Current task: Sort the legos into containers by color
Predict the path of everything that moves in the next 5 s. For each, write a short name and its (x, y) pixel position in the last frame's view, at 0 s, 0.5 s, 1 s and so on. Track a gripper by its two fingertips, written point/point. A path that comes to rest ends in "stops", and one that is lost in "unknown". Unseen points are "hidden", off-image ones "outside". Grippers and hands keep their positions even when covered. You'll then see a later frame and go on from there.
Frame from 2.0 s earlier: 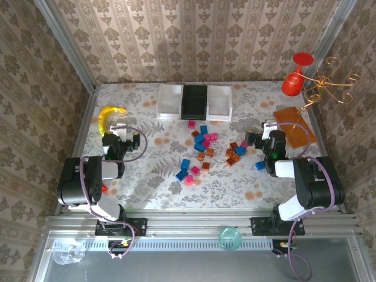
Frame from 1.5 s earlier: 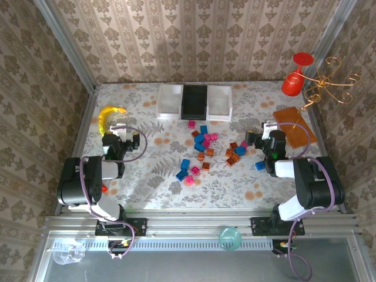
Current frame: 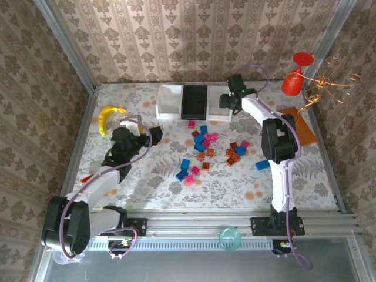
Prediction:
pink lego brick: (192, 124) (192, 124) (192, 124) (192, 124) hidden (164, 110) (166, 106) (170, 99) stops
robot's left gripper: (143, 127)/(159, 126) (152, 136)/(168, 137) (175, 134)/(189, 136) (183, 123)/(195, 125) (188, 124)/(196, 126) (177, 125)/(182, 126) (158, 98)/(164, 98) (161, 90)/(172, 90) (159, 109)/(171, 110) (173, 154)/(185, 160) (182, 162)/(191, 166)
robot's right gripper: (224, 103)/(236, 104) (223, 107)/(229, 107) (224, 105)/(229, 105) (225, 106)/(237, 106) (226, 106)/(240, 106) (221, 128)/(236, 127) (213, 130)/(228, 128) (214, 134)/(229, 132) (213, 136)/(229, 133) (216, 135)/(232, 131) (216, 137)/(233, 133)

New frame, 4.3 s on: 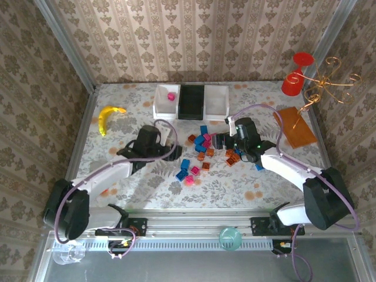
blue lego brick: (185, 164) hidden hidden (184, 106) hidden (198, 100) stops
long blue lego brick: (263, 165) (263, 165) (263, 165) hidden hidden hidden (263, 165) (259, 165) (253, 165) stops
robot's left gripper: (167, 144)/(180, 148) (180, 161)/(191, 166) (183, 163)/(189, 166) (180, 121)/(186, 122) (188, 91)/(193, 92) (182, 94)/(194, 96) (174, 121)/(186, 124) (173, 130)/(184, 133) (171, 128)/(182, 131) stops
robot's right gripper: (214, 137)/(231, 133) (216, 136)/(233, 132) (216, 136)/(233, 132) (219, 136)/(236, 132) (219, 136)/(236, 132) (228, 141)/(248, 141) (257, 154)/(277, 163) (249, 157)/(267, 163) (246, 162)/(261, 166) (246, 159)/(261, 164) (240, 133)/(254, 137)

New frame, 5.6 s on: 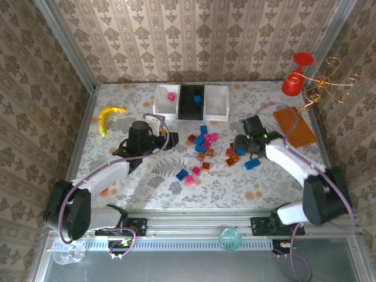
long blue lego brick: (252, 164) (251, 164) (250, 164) hidden hidden hidden (189, 105) (187, 106) stops
robot's left gripper: (166, 131)/(177, 134) (167, 131)/(178, 133) (167, 131)/(178, 133) (165, 132)/(177, 134) (164, 132)/(175, 134) (159, 132)/(173, 133) (162, 140)/(176, 142) (174, 165)/(186, 172) (172, 177)/(182, 183) (175, 175)/(182, 179) (177, 172)/(184, 177)
robot's right gripper: (239, 143)/(254, 146) (244, 164)/(258, 169) (245, 163)/(255, 167) (248, 163)/(255, 165) (230, 126)/(236, 128) (193, 100)/(198, 100) (190, 98)/(200, 99) (217, 121)/(231, 122) (223, 133)/(238, 134) (222, 143)/(239, 141) (223, 143)/(239, 142)

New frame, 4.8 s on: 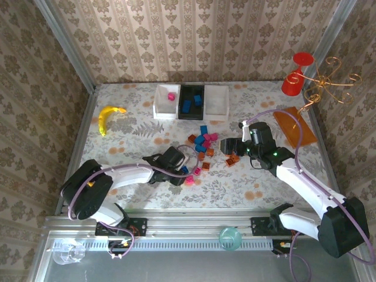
blue lego brick: (183, 172) (185, 170) (188, 168) (194, 163) (199, 157) (201, 154) (201, 153) (194, 147) (191, 136) (193, 123) (196, 109)
orange-brown lego brick: (201, 156) (201, 156) (201, 156) (204, 154) (207, 151) stops
pink lego brick: (196, 171) (196, 171) (198, 170) (201, 171) (204, 171) stops
pink lego brick: (206, 144) (206, 144) (206, 144) (207, 142) (208, 141) (209, 139) stops
robot's left gripper: (176, 173)/(183, 177) (178, 171)/(186, 176) (181, 168)/(189, 173) (190, 158)/(197, 163) (192, 156)/(202, 163) (195, 151)/(206, 159) (196, 151)/(206, 158) (194, 152)/(198, 155) (179, 114)/(183, 114) (184, 98)/(193, 99) (177, 124)/(190, 129)

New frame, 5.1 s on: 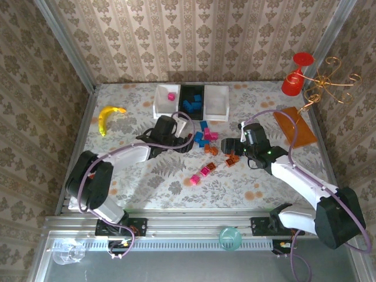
brown lego brick: (190, 137) (190, 137) (188, 137) (186, 138) (205, 107) (220, 106) (220, 106) (220, 106) (220, 106) hidden (220, 106)
robot's left gripper: (178, 135)/(191, 141) (184, 138)/(194, 144) (188, 137)/(195, 141) (183, 137)/(188, 139) (204, 106)/(208, 108) (212, 96)/(220, 100) (183, 109)/(195, 114) (167, 130)/(180, 134) (167, 130)/(180, 134) (170, 132)/(182, 136) (173, 136)/(185, 141)
robot's right gripper: (224, 143)/(242, 143) (224, 142)/(241, 142) (224, 142)/(242, 141) (225, 143)/(243, 142) (228, 138)/(247, 139) (229, 139)/(247, 141) (213, 147)/(226, 145) (211, 153)/(219, 149) (217, 148)/(222, 146) (213, 99)/(218, 99) (212, 103)/(223, 104)

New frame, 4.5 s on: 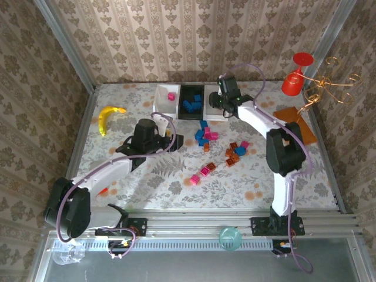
orange-brown lego brick: (206, 147) (206, 147) hidden hidden hidden (210, 106) (210, 108) stops
pink lego brick: (195, 179) (195, 179) (195, 179) (195, 179) (195, 179) (195, 179) (195, 179) (195, 179) (195, 179) hidden (163, 126)
robot's left gripper: (170, 132)/(182, 136) (173, 136)/(185, 142) (168, 140)/(180, 145) (169, 137)/(181, 142) (177, 137)/(187, 143) (184, 126)/(197, 132) (173, 122)/(187, 129) (178, 150)/(190, 159) (187, 175)/(197, 185) (194, 175)/(199, 181) (177, 148)/(182, 151)
robot's right gripper: (213, 99)/(218, 99) (212, 104)/(223, 104) (200, 148)/(216, 145) (205, 148)/(211, 146) (214, 122)/(219, 122) (212, 95)/(217, 96) (216, 110)/(229, 110) (211, 155)/(228, 150) (222, 153)/(241, 151) (221, 163)/(239, 162) (215, 155)/(231, 154)

